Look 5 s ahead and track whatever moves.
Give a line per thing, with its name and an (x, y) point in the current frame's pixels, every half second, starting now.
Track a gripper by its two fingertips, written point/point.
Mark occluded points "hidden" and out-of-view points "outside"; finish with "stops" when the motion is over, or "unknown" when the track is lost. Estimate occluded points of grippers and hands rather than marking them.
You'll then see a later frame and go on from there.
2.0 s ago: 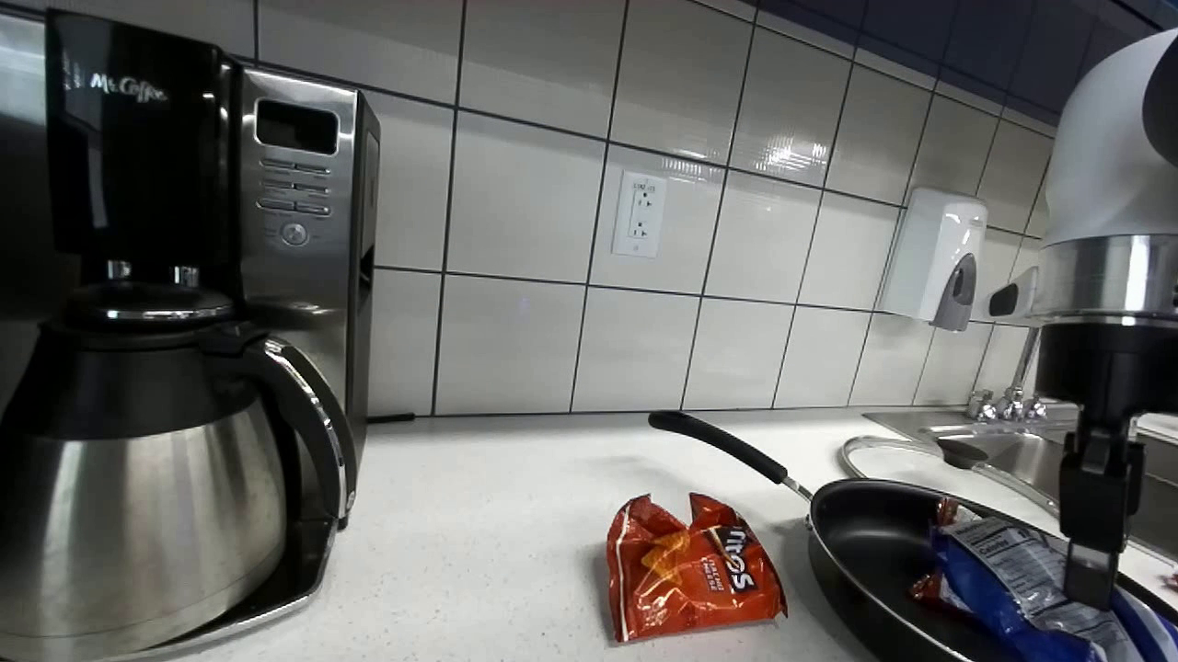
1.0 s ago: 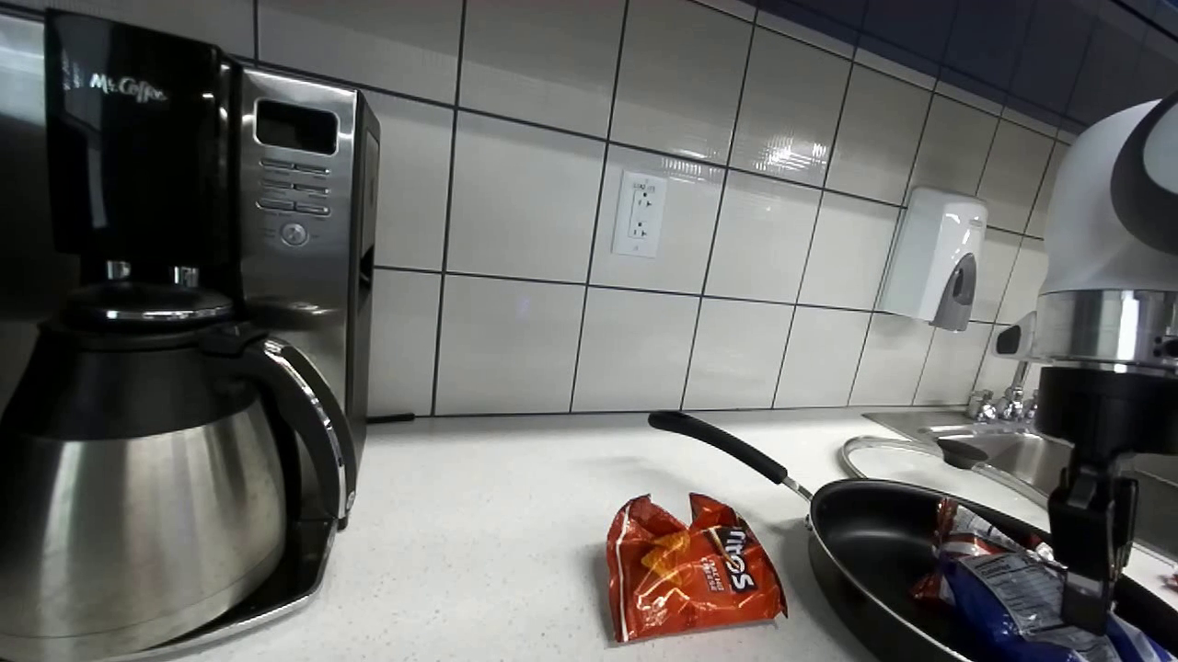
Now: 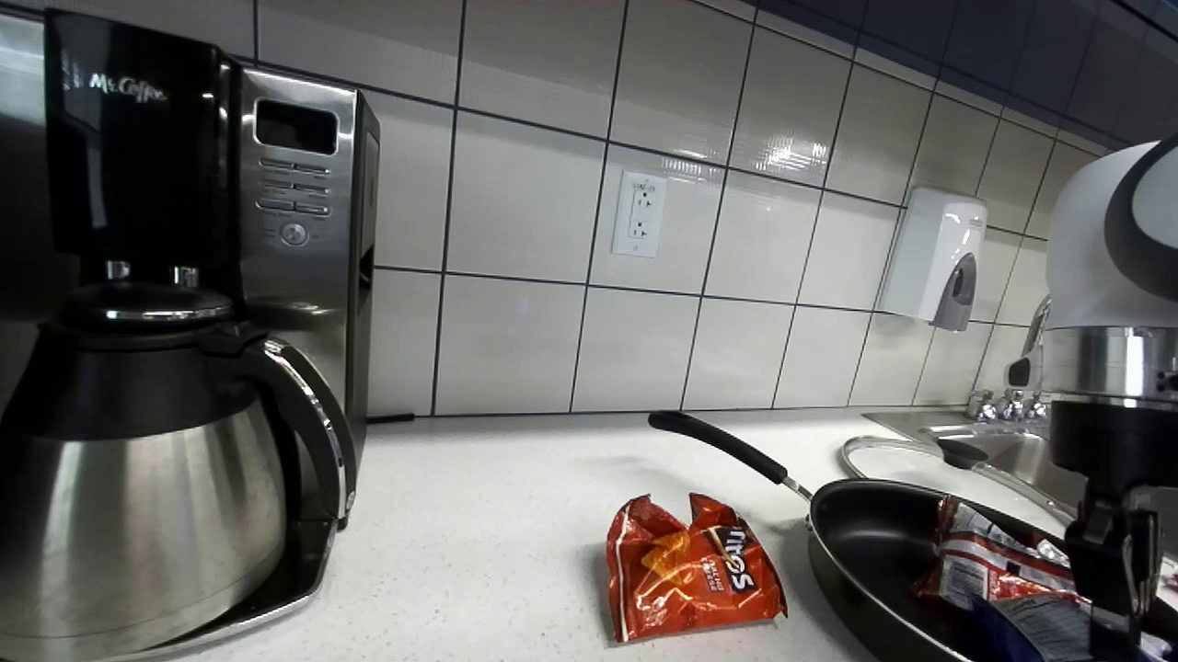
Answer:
gripper: (1112, 660)/(1112, 660) outside (1119, 638)/outside (1088, 601)/(1060, 627) (1017, 540)/(988, 563) (928, 489)/(885, 505) (842, 498)/(777, 507) (765, 510)/(685, 510) (734, 526)/(643, 515) (730, 526)/(637, 510) (728, 506)/(634, 487)

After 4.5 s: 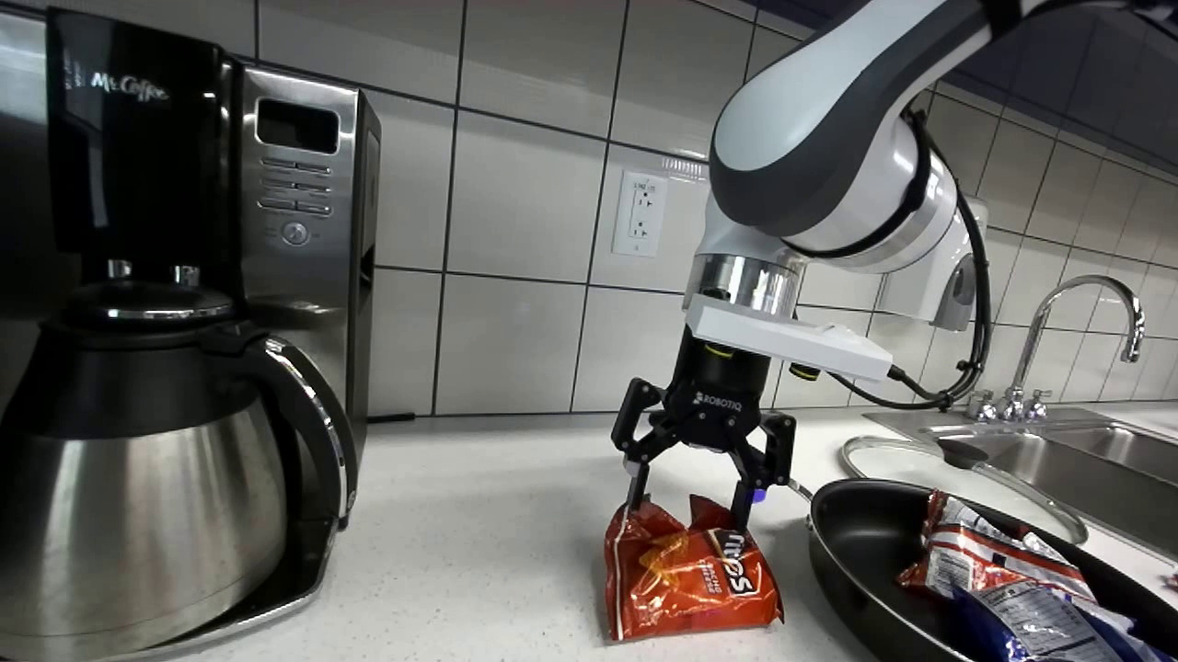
red Doritos bag: (688, 572) (688, 572) (688, 572) (688, 572) (688, 572) (691, 572) (704, 574) (708, 575) (698, 557) (695, 510) (734, 482)
gripper: (730, 526)/(637, 509) (727, 504)/(634, 485) (736, 515)/(638, 492) (751, 549)/(648, 522) (768, 559)/(666, 533) (771, 568)/(670, 542) (739, 575)/(691, 562) (713, 567)/(712, 567) (708, 557)/(707, 557) (698, 501)/(697, 501) (742, 464)/(741, 464)

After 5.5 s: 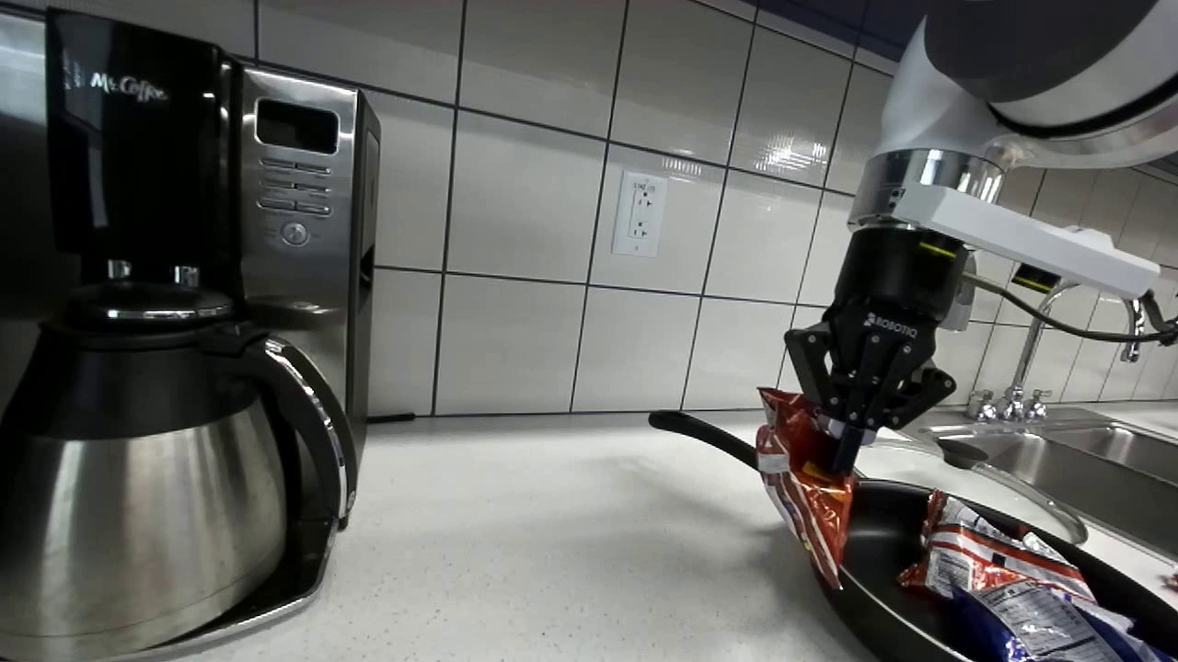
red and white snack bag: (992, 557) (992, 557) (994, 559) (999, 564) (1008, 569) (1010, 572) (1012, 572) (1011, 568) stops
red Doritos bag: (806, 478) (861, 503) (896, 528) (911, 550) (911, 566) (901, 571) (893, 572) stops
gripper: (831, 470)/(830, 470) (895, 493)/(894, 493) (927, 515)/(926, 515) (948, 549)/(947, 549) (942, 571)/(942, 571) (927, 576)/(926, 575) (932, 577)/(906, 572) (949, 543)/(878, 528) (962, 495)/(883, 475) (1013, 468)/(934, 449) (1062, 465)/(986, 453)

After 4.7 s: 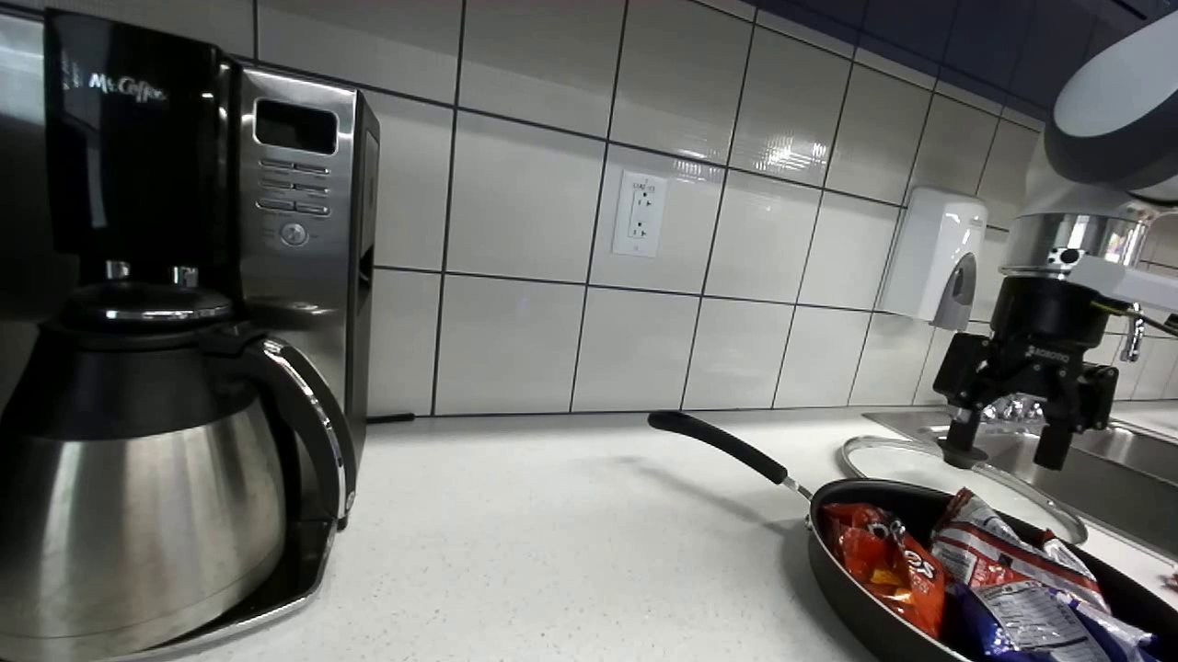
gripper: (1040, 466)/(962, 452) (1072, 465)/(996, 453) (1072, 466)/(996, 454) (1074, 469)/(996, 457) (1076, 464)/(1000, 455) (1050, 463)/(978, 457) (1029, 467)/(961, 462) (1012, 465)/(946, 462) (996, 465)/(942, 462) (985, 466)/(942, 464) (990, 457)/(947, 455)

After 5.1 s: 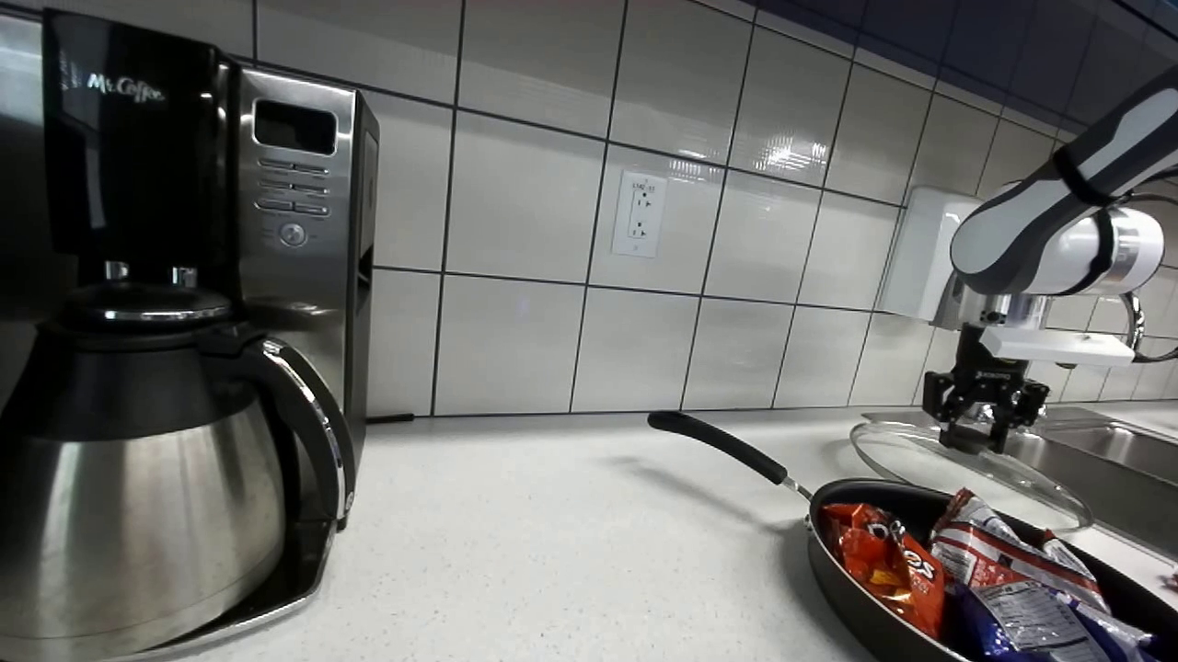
glass pan lid: (968, 476) (968, 451) (964, 438) (960, 431) (958, 433) (961, 447) (969, 473) (976, 500) (984, 528) (983, 547) (986, 555)
gripper: (992, 451)/(949, 448) (992, 424)/(949, 422) (987, 408)/(942, 407) (984, 398)/(937, 397) (982, 395)/(932, 394) (981, 405)/(927, 403) (994, 430)/(936, 428) (1004, 459)/(944, 458) (1000, 472)/(940, 472) (994, 489)/(933, 492) (997, 496)/(935, 498)

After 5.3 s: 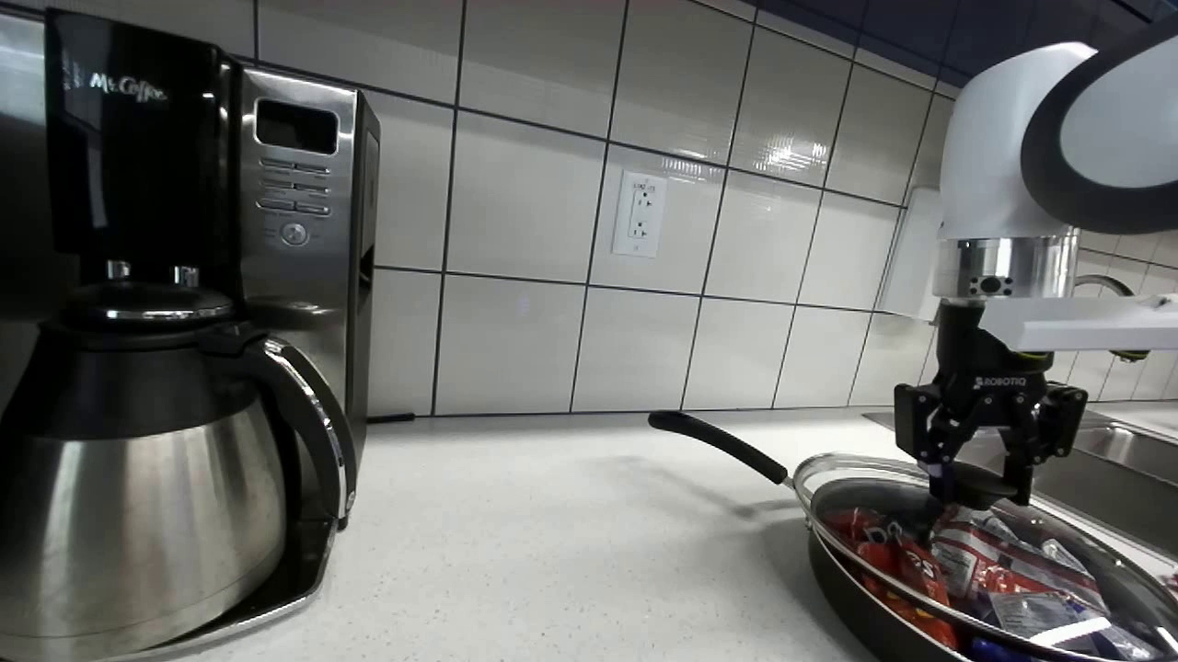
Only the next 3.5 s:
gripper: (1007, 499)/(943, 502) (1023, 505)/(958, 510) (1036, 509)/(969, 515) (1052, 500)/(984, 509) (1080, 495)/(992, 508) (1078, 473)/(977, 484) (1068, 423)/(974, 431) (1071, 406)/(982, 411)

